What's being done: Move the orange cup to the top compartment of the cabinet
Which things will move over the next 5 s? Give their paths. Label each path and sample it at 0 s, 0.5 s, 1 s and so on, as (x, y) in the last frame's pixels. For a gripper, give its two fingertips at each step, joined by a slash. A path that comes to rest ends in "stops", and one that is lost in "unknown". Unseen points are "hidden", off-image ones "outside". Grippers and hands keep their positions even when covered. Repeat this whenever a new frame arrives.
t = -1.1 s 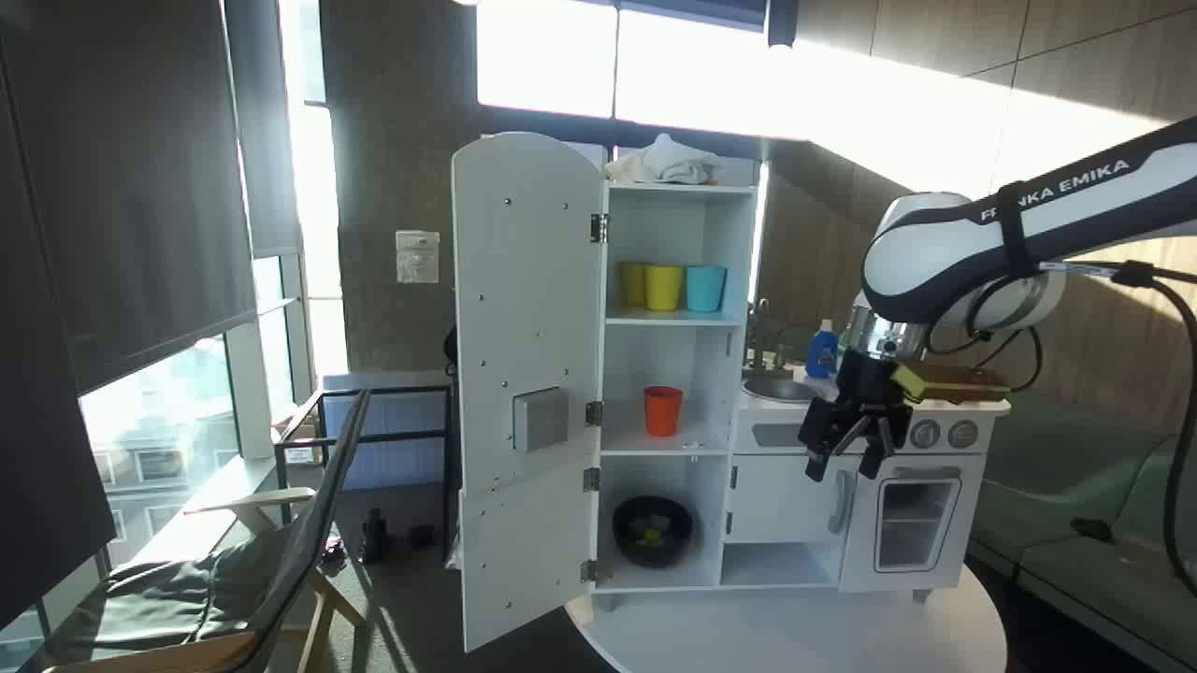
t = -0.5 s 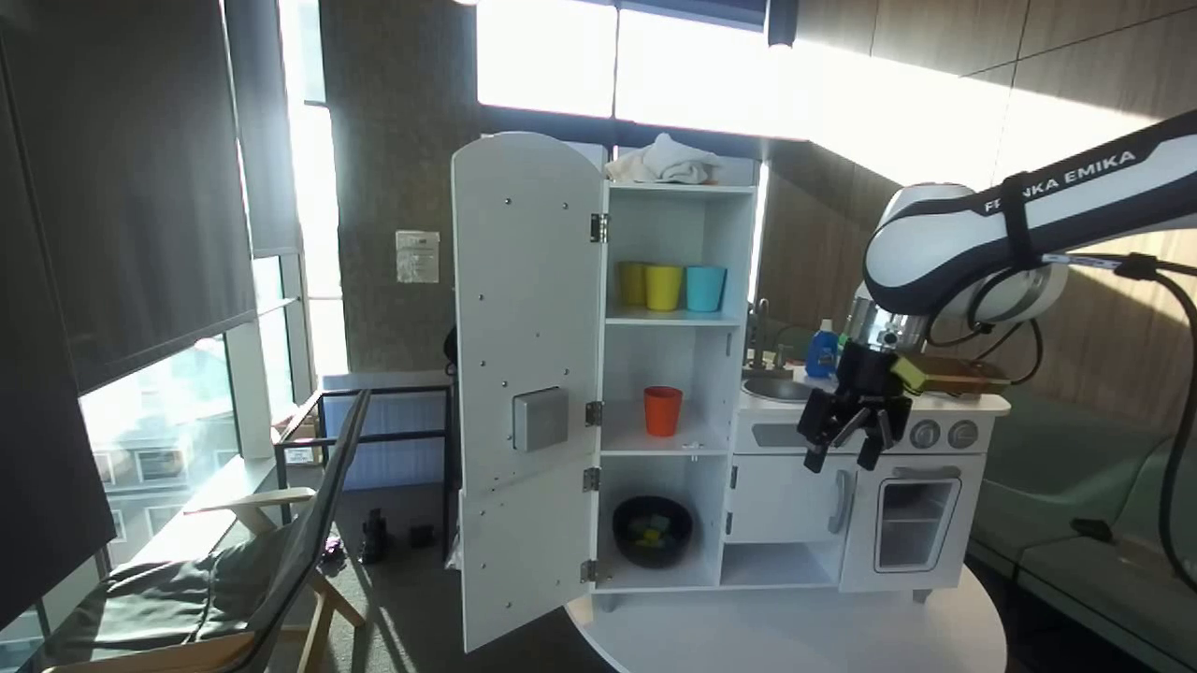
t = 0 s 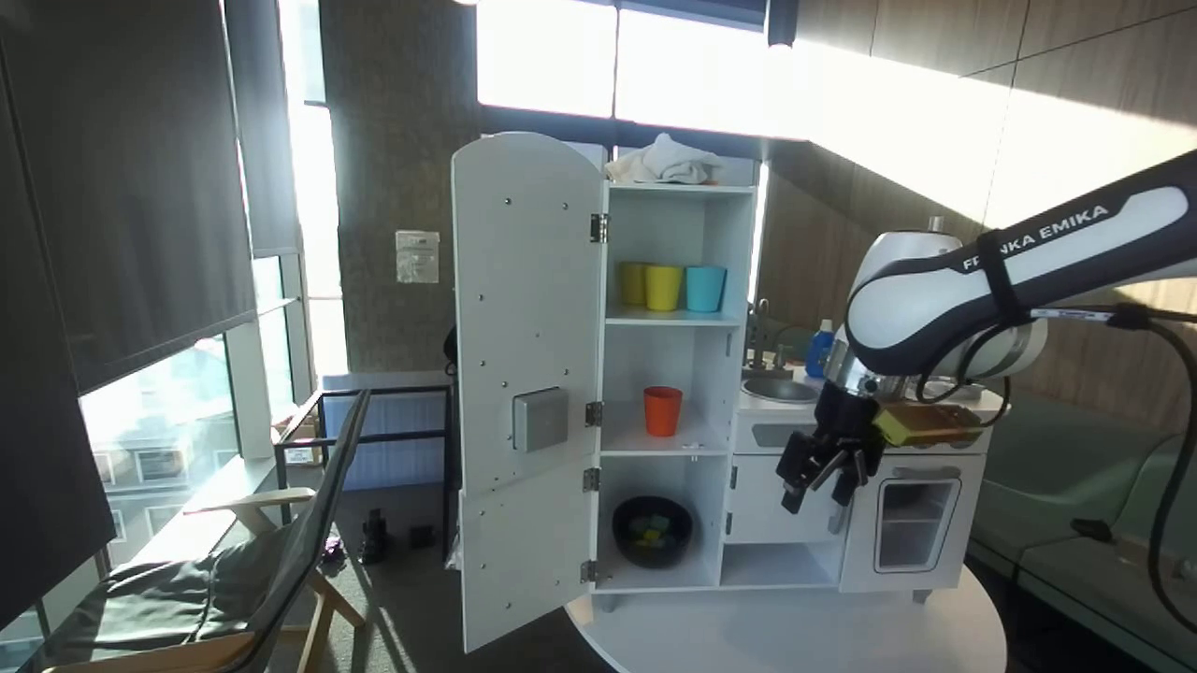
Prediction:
orange cup: (662, 411) (662, 411) (662, 411) (662, 411) (662, 411) (659, 411) (653, 409) (651, 409) (649, 409) (664, 423) (680, 436)
gripper: (839, 500)/(794, 509) (745, 493)/(701, 504) (679, 455)/(639, 459) (666, 437)/(626, 442) (679, 419)/(639, 420) (679, 412)/(639, 412) (673, 413)/(633, 413) (675, 410)/(635, 410) (665, 410)/(633, 410) (672, 412)/(641, 413) (683, 429)/(650, 431)

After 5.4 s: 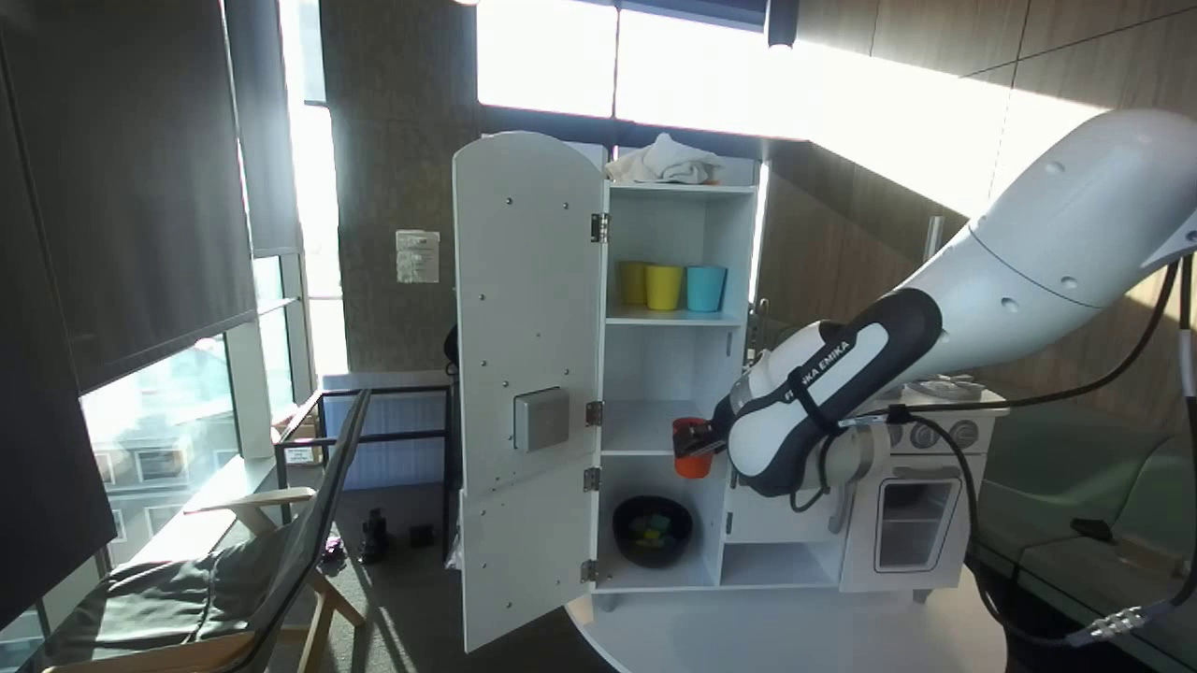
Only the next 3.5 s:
orange cup: (692, 447) (706, 423) (696, 375) (673, 314) (656, 276) (644, 273) (639, 279) (635, 286)
gripper: (710, 448)/(676, 453) (730, 432)/(698, 440) (720, 378)/(688, 387) (687, 305)/(652, 310) (680, 266)/(644, 265) (665, 271)/(631, 271) (650, 283)/(616, 283) (661, 275)/(618, 275)

